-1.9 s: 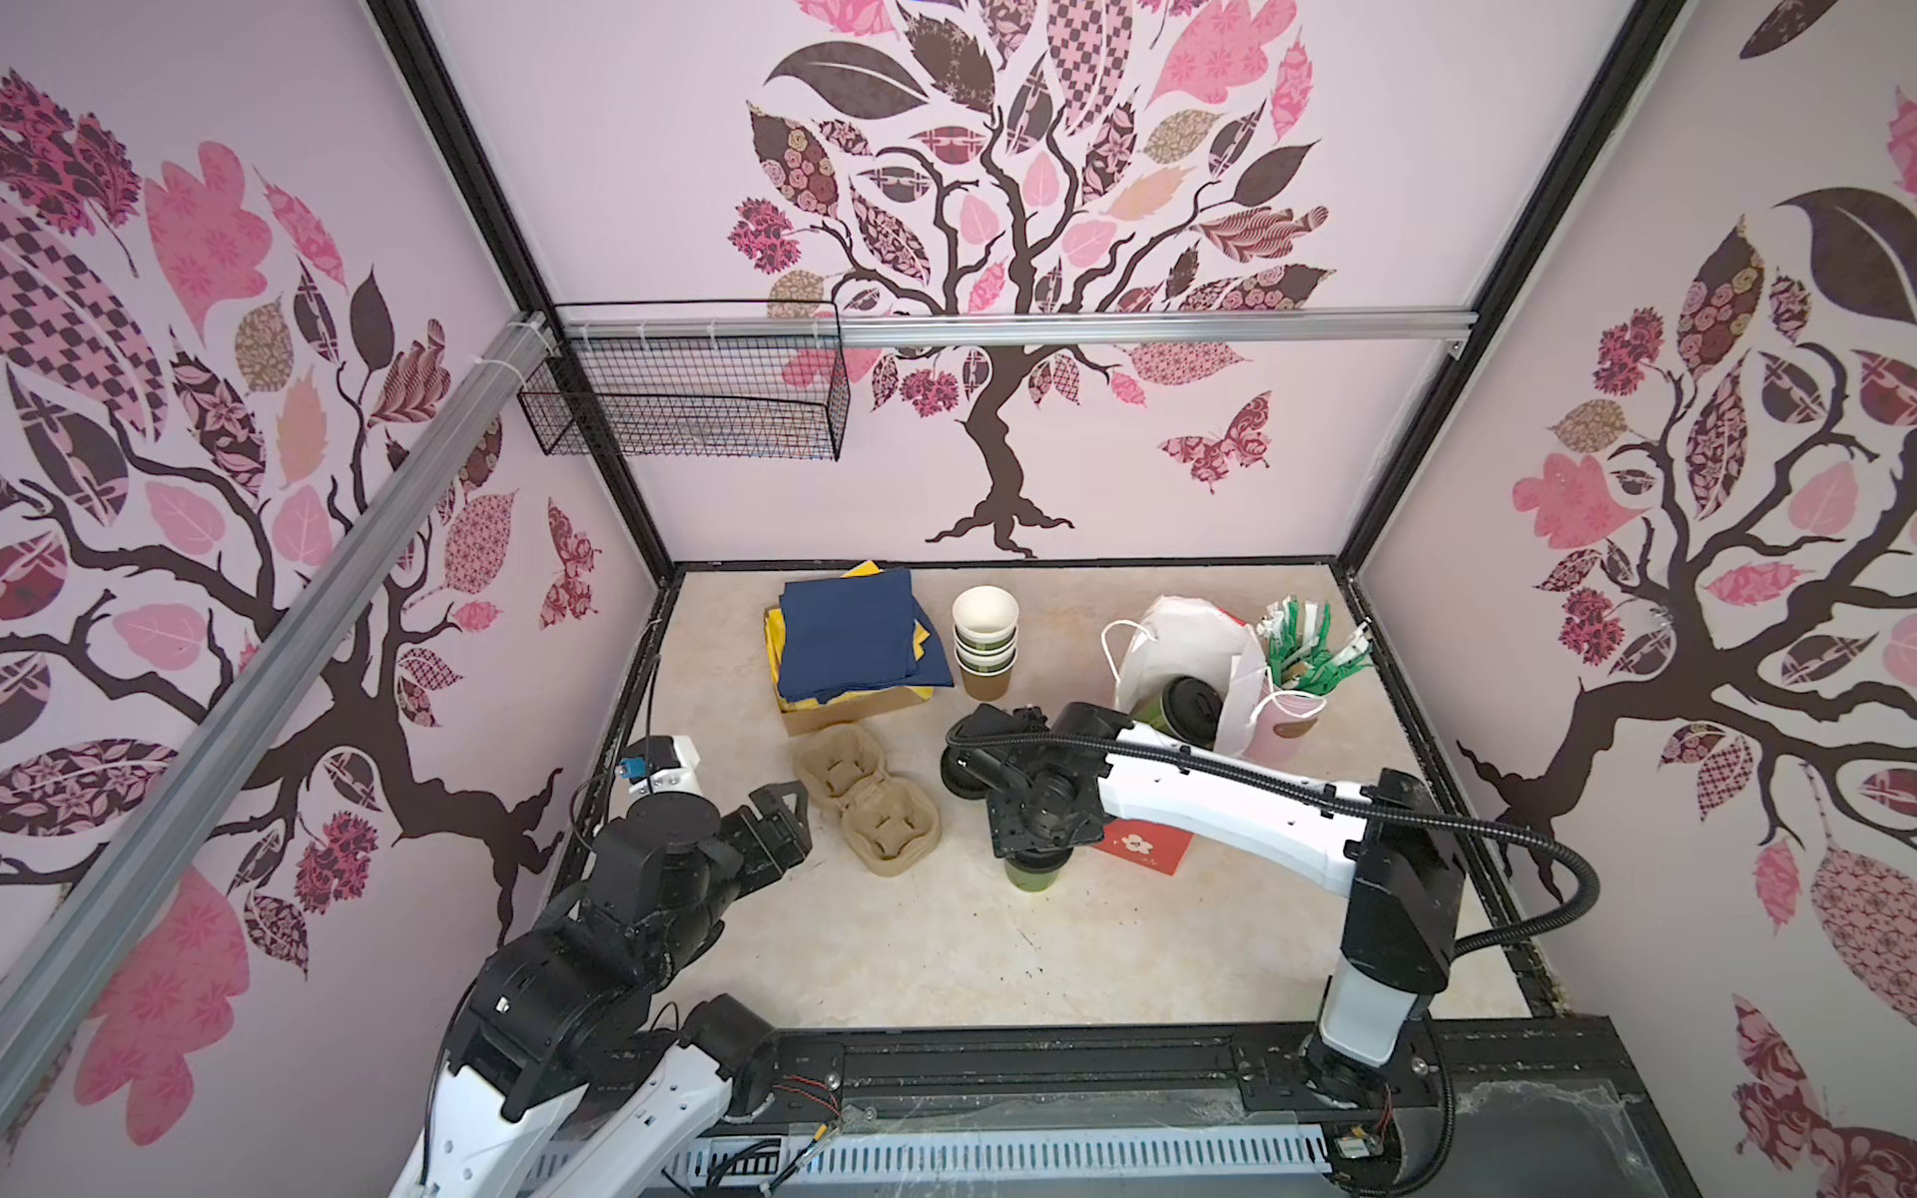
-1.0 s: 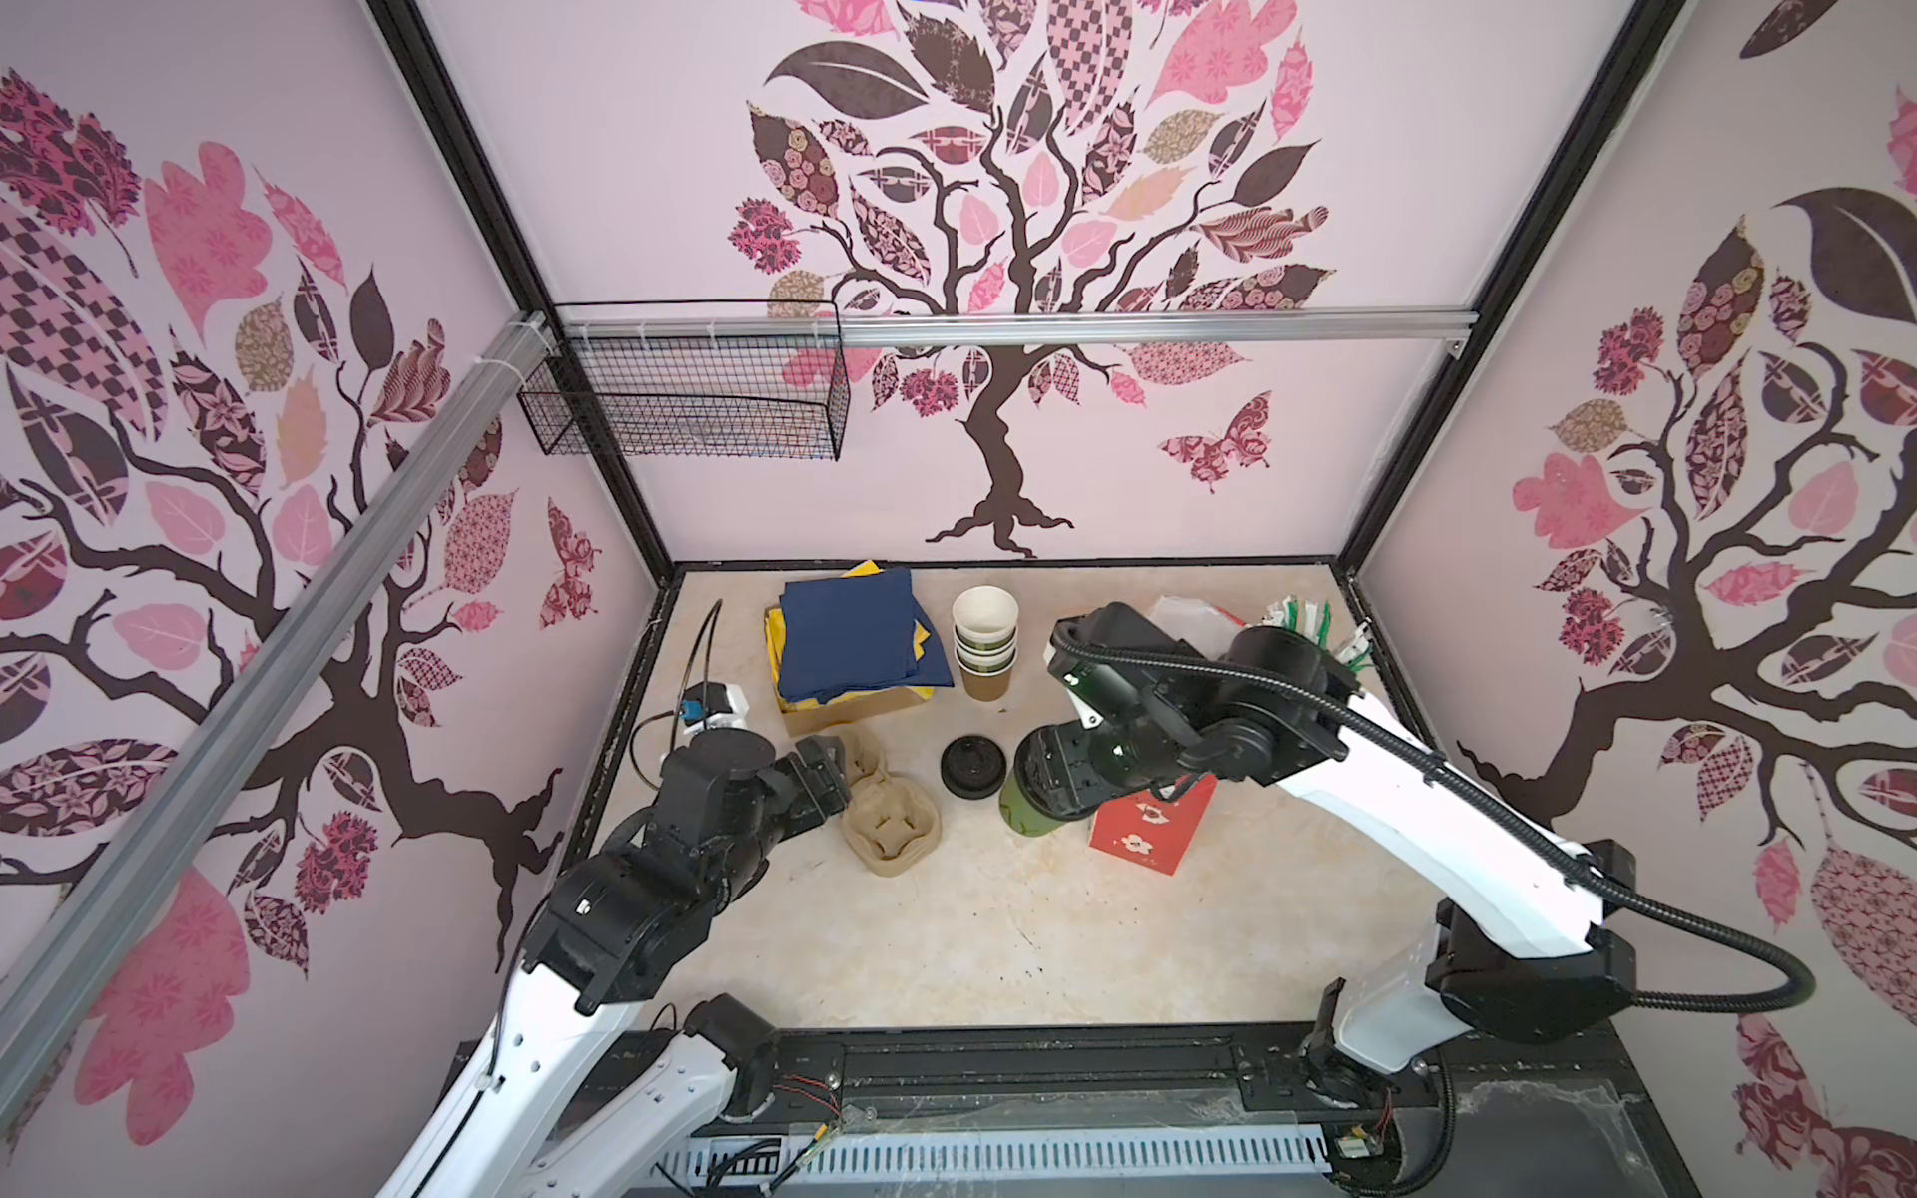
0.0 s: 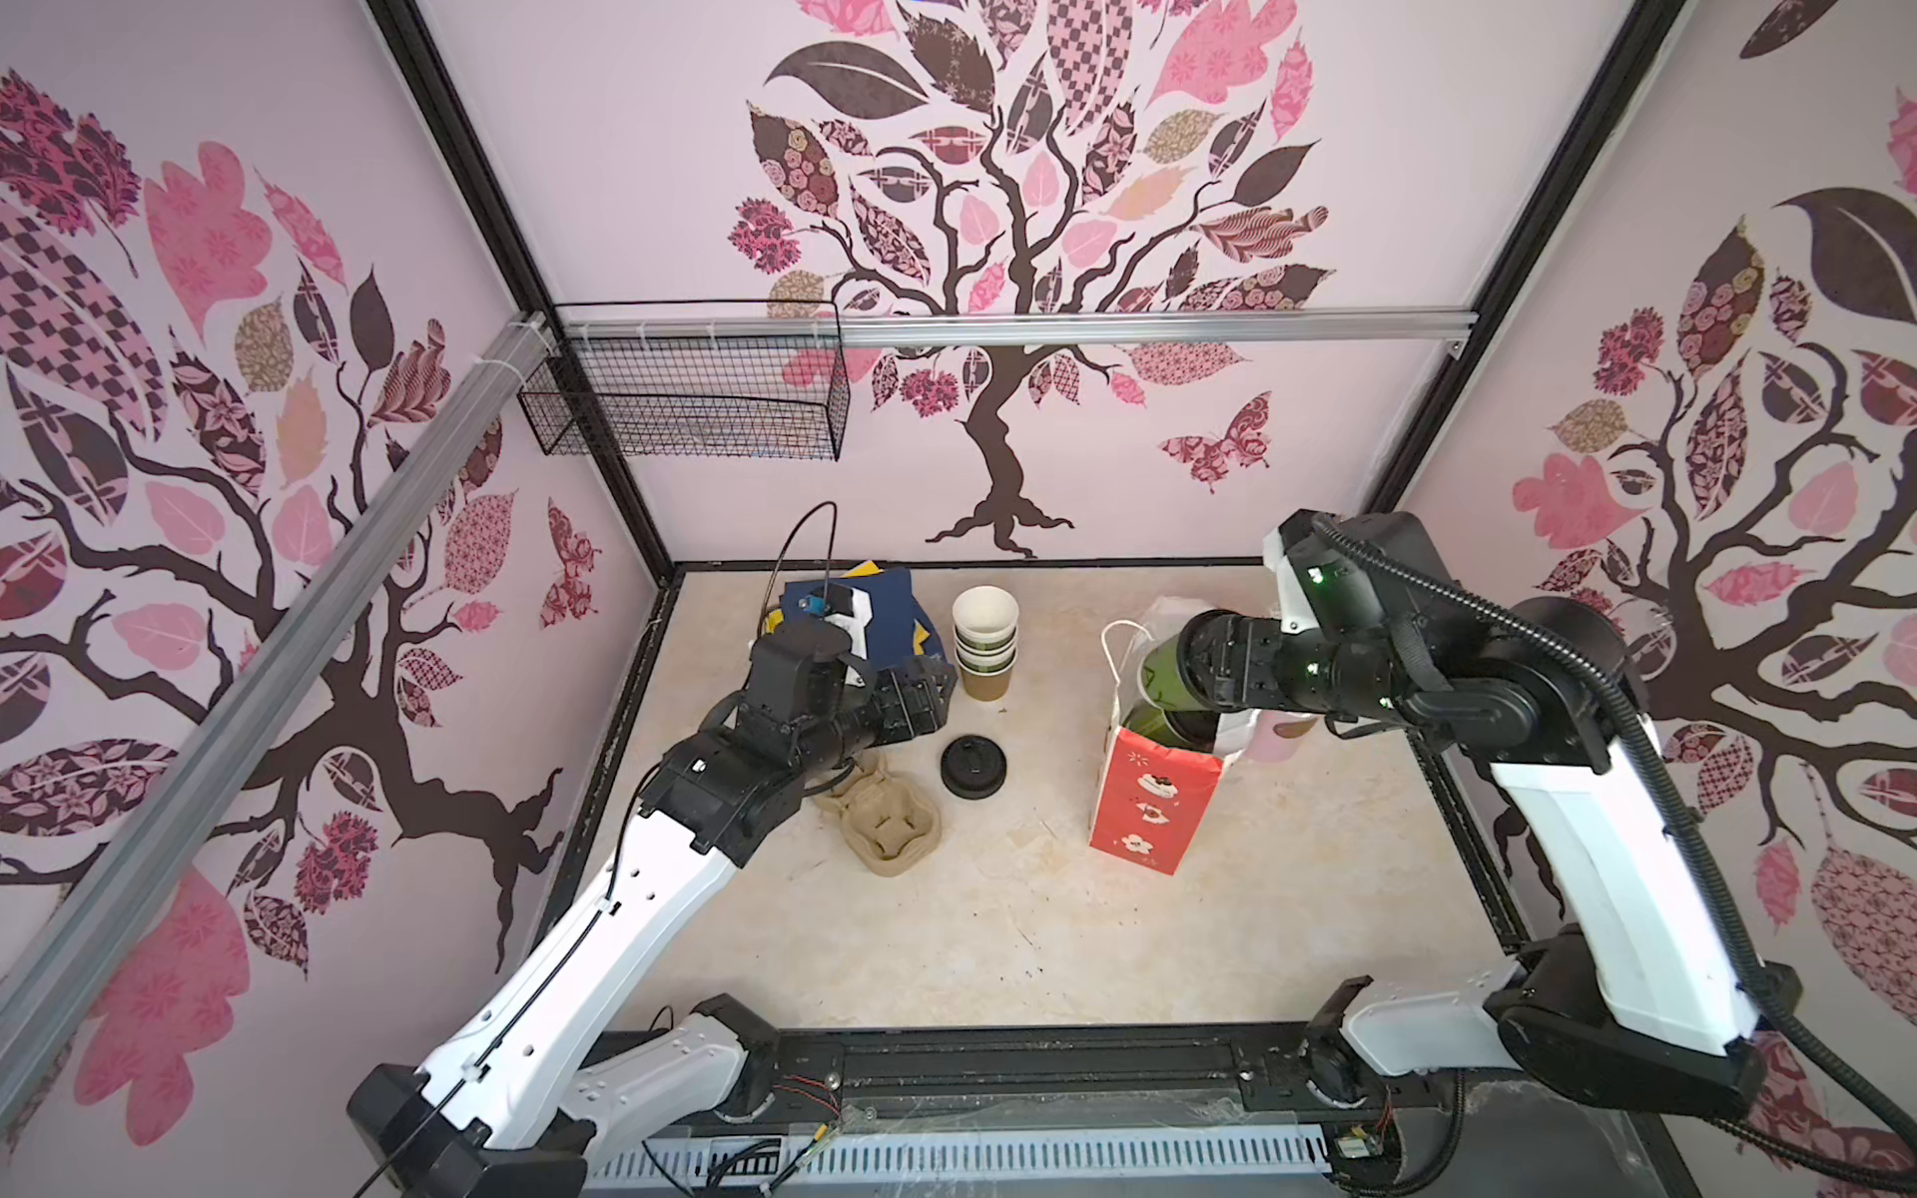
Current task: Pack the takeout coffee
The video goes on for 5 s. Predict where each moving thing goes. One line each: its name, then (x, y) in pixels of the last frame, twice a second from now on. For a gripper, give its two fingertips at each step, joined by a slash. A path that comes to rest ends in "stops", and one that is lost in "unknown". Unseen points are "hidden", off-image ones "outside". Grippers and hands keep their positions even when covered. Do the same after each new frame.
green coffee cup with black lid: (1189, 665) (1193, 682) (1174, 705) (1176, 711) (1174, 716) (1159, 719) (1144, 722) (1145, 731) (1144, 737) hidden hidden
green coffee cup with black lid: (1177, 716) hidden hidden hidden hidden hidden hidden hidden hidden (1117, 704) (1112, 704)
robot's left gripper: (894, 688)/(955, 675) (995, 664)/(1049, 666) (1061, 632)/(1107, 637) (1104, 617)/(1123, 619) (1103, 608)/(1105, 608) (1073, 640)/(1075, 640) (1046, 659)/(1048, 659) (1040, 668)/(1041, 667) stops
robot's right gripper: (1194, 657)/(1260, 664) (1181, 671)/(1243, 676) (1159, 684)/(1219, 692) (1161, 686)/(1221, 700) (1163, 683)/(1221, 703) (1151, 689)/(1208, 708) (1119, 720)/(1176, 735) (1115, 741)/(1173, 751) (1110, 745)/(1166, 754) (1105, 750)/(1160, 757) (1100, 757)/(1153, 764)

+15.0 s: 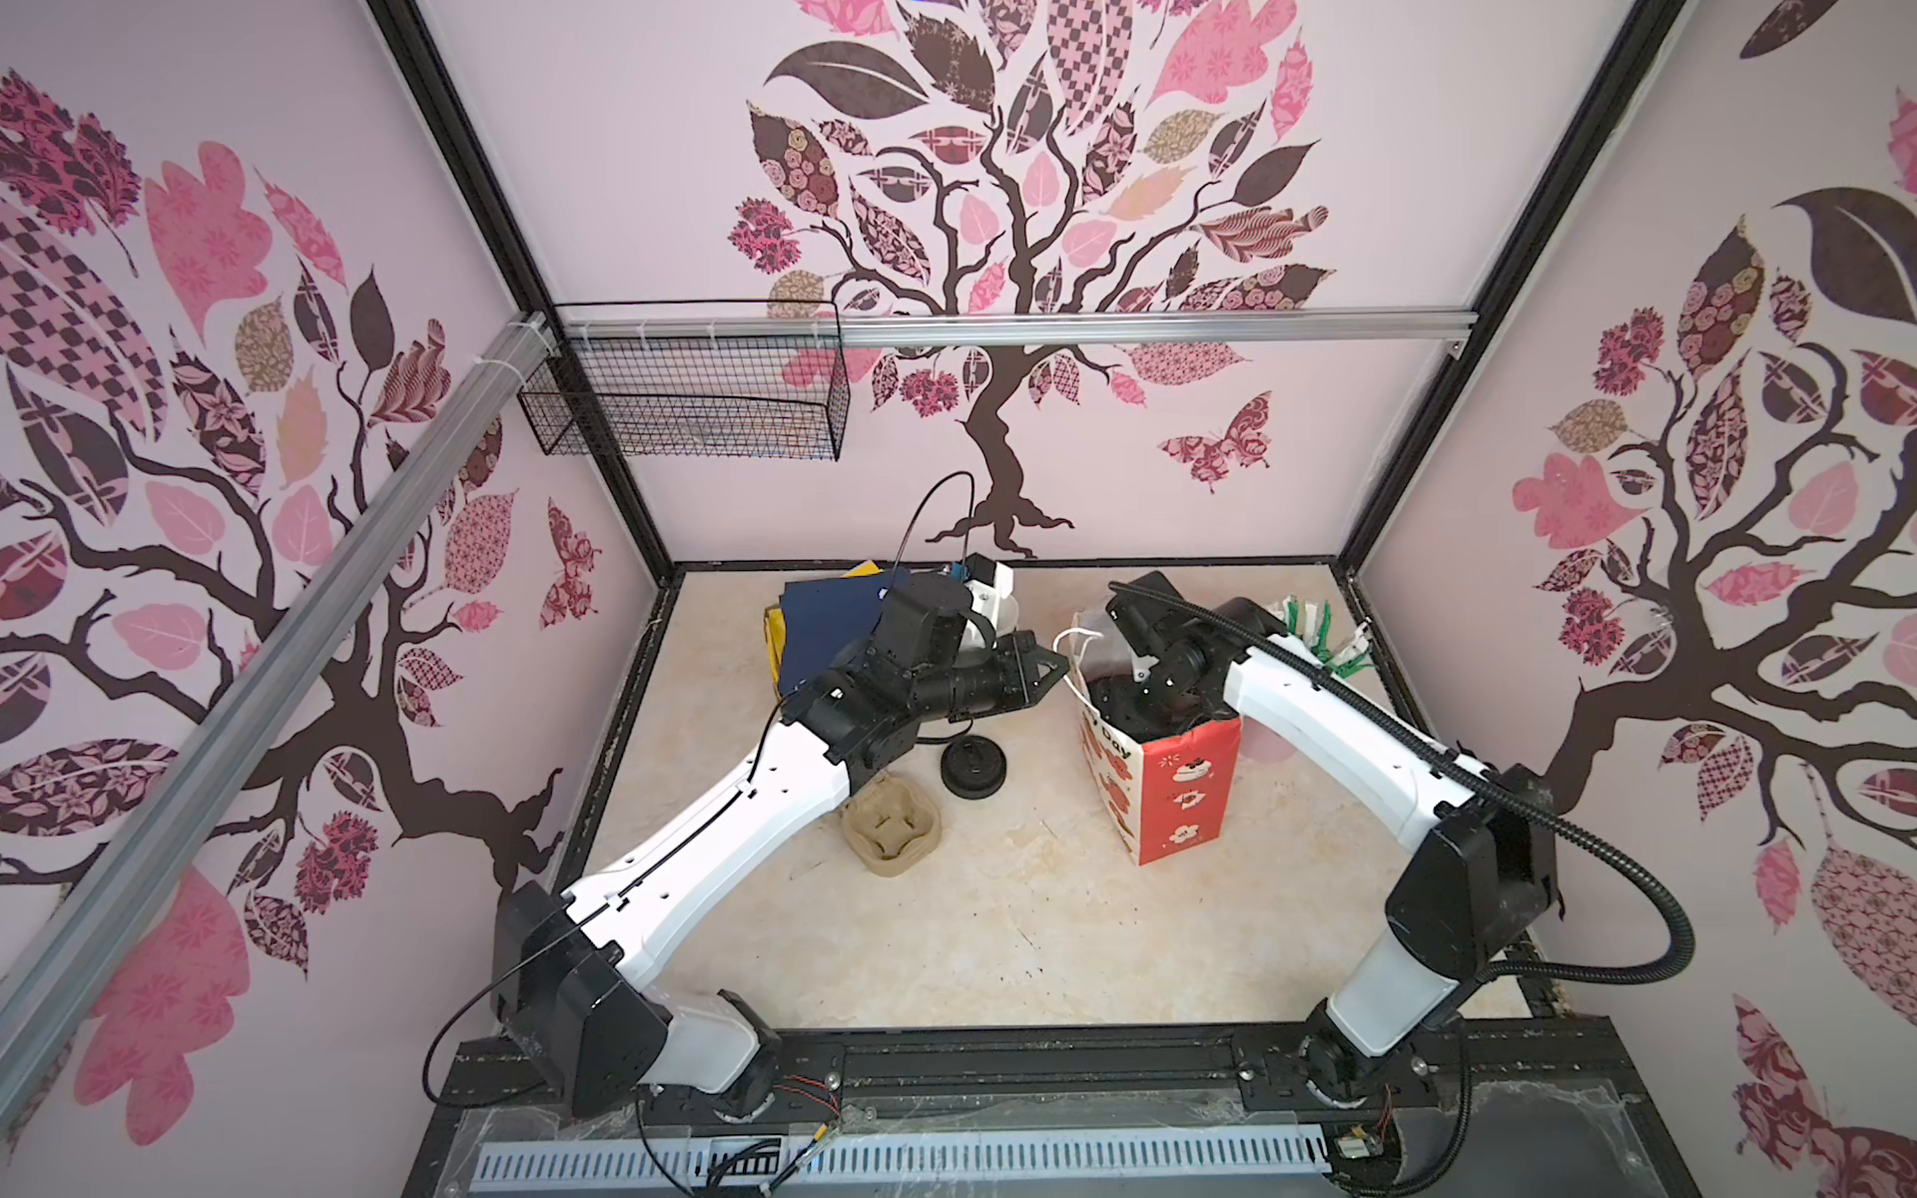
robot's right gripper: (1105, 731)/(1163, 731) (1102, 728)/(1154, 724) (1104, 701)/(1158, 696) (1134, 621)/(1205, 620) (1181, 643)/(1260, 641) (1186, 671)/(1226, 670) (1197, 665)/(1199, 665) (1207, 666)/(1209, 666) (1208, 665)/(1209, 665) (1204, 668)/(1206, 668) (1194, 677)/(1196, 678)

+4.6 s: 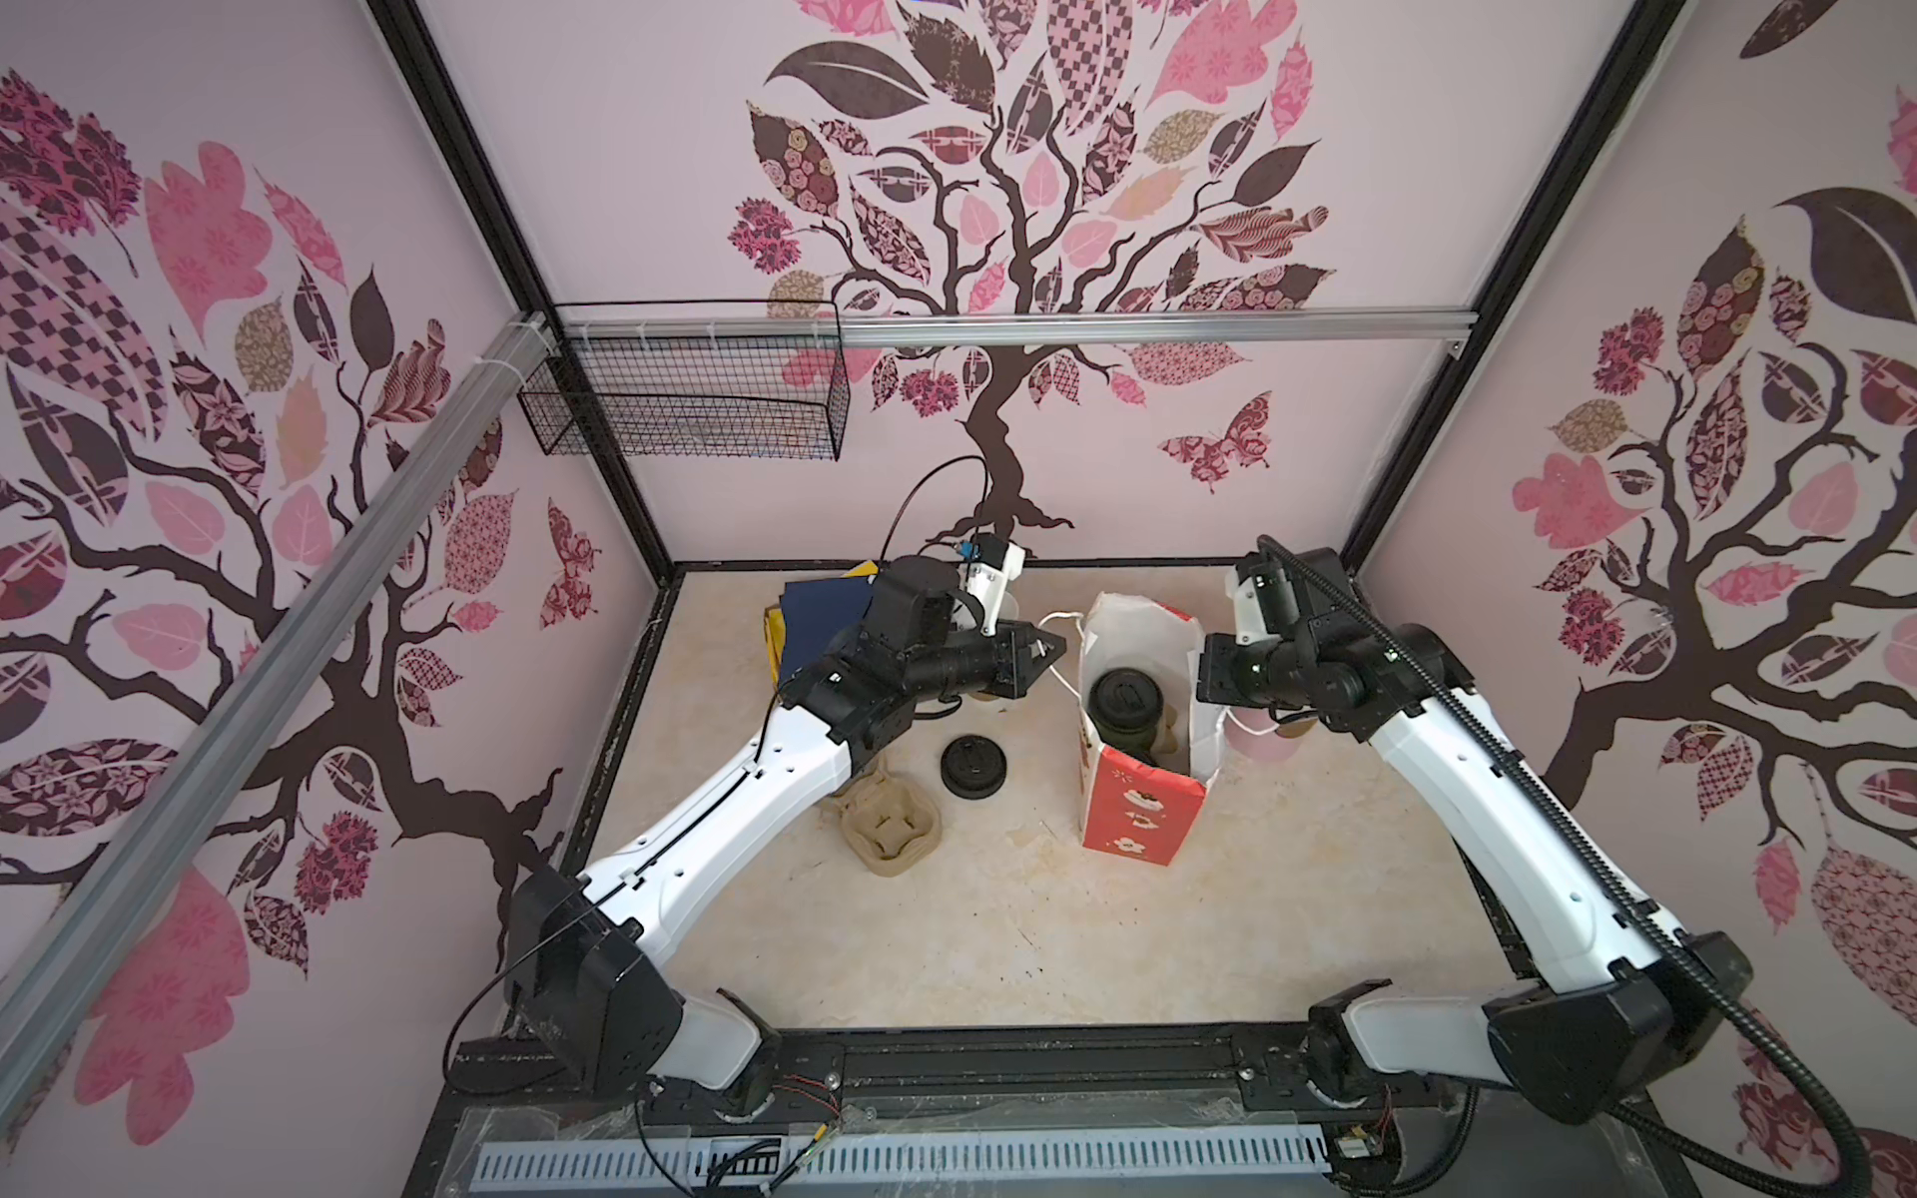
green wrapped straw: hidden hidden (1282, 659) (1282, 659) (1282, 659) (1282, 659) (1283, 657) (1306, 626) (1352, 572) (1339, 509) (1236, 605)
robot's left gripper: (1061, 646)/(1063, 646) (1065, 641)/(1071, 641) (1043, 637)/(1093, 638) (1013, 601)/(1071, 605) (986, 600)/(1047, 602) (982, 605)/(1043, 607) (981, 606)/(1041, 608) (960, 615)/(1021, 615) stops
robot's right gripper: (1203, 672)/(1204, 672) (1190, 677)/(1200, 679) (1186, 625)/(1244, 633) (1285, 596)/(1321, 605) (1292, 627)/(1312, 634) (1280, 638)/(1300, 647) (1292, 643)/(1293, 643) (1331, 593)/(1332, 593) (1415, 530)/(1416, 530) (1411, 488)/(1412, 488) (1314, 567)/(1314, 567)

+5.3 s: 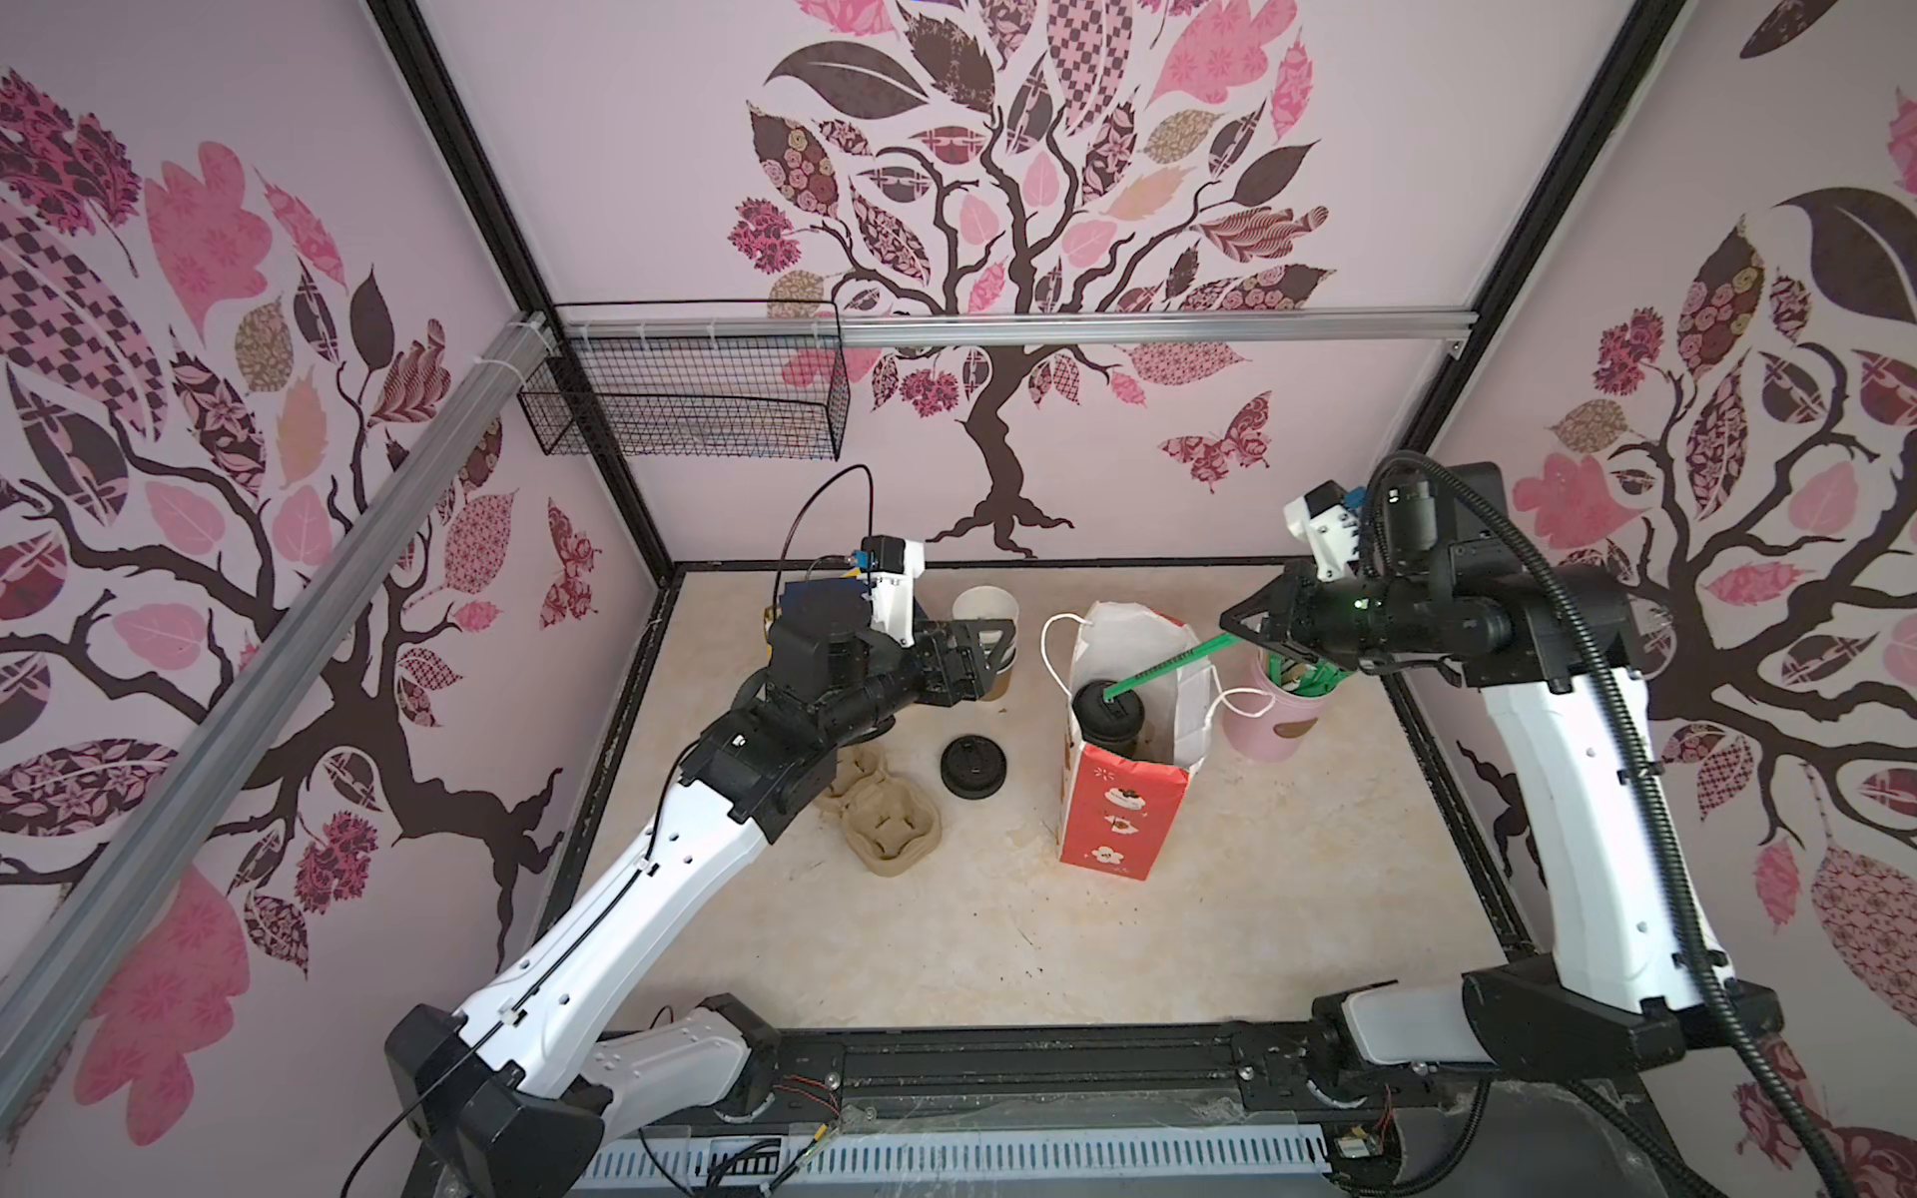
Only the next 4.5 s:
green wrapped straw: (1174, 662) (1137, 705) (1114, 731) stops
green wrapped straw: (1288, 665) hidden hidden hidden (1288, 665) (1288, 663) (1288, 661) (1288, 659) (1298, 645) (1310, 627)
robot's left gripper: (955, 627)/(1013, 629) (914, 641)/(975, 638) (912, 637)/(973, 634) (921, 636)/(982, 633) (921, 636)/(982, 633) (921, 636)/(982, 633) (921, 636)/(982, 633) (923, 637)/(982, 634) (938, 636)/(996, 635) (967, 648)/(1022, 652)
robot's right gripper: (1222, 620)/(1223, 621) (1152, 644)/(1156, 644) (1187, 595)/(1231, 599) (1267, 601)/(1298, 608) (1259, 631)/(1284, 635) (1265, 635)/(1283, 638) (1273, 635)/(1276, 635) (1288, 622)/(1289, 622) (1332, 576)/(1333, 577) (1356, 567)/(1356, 568)

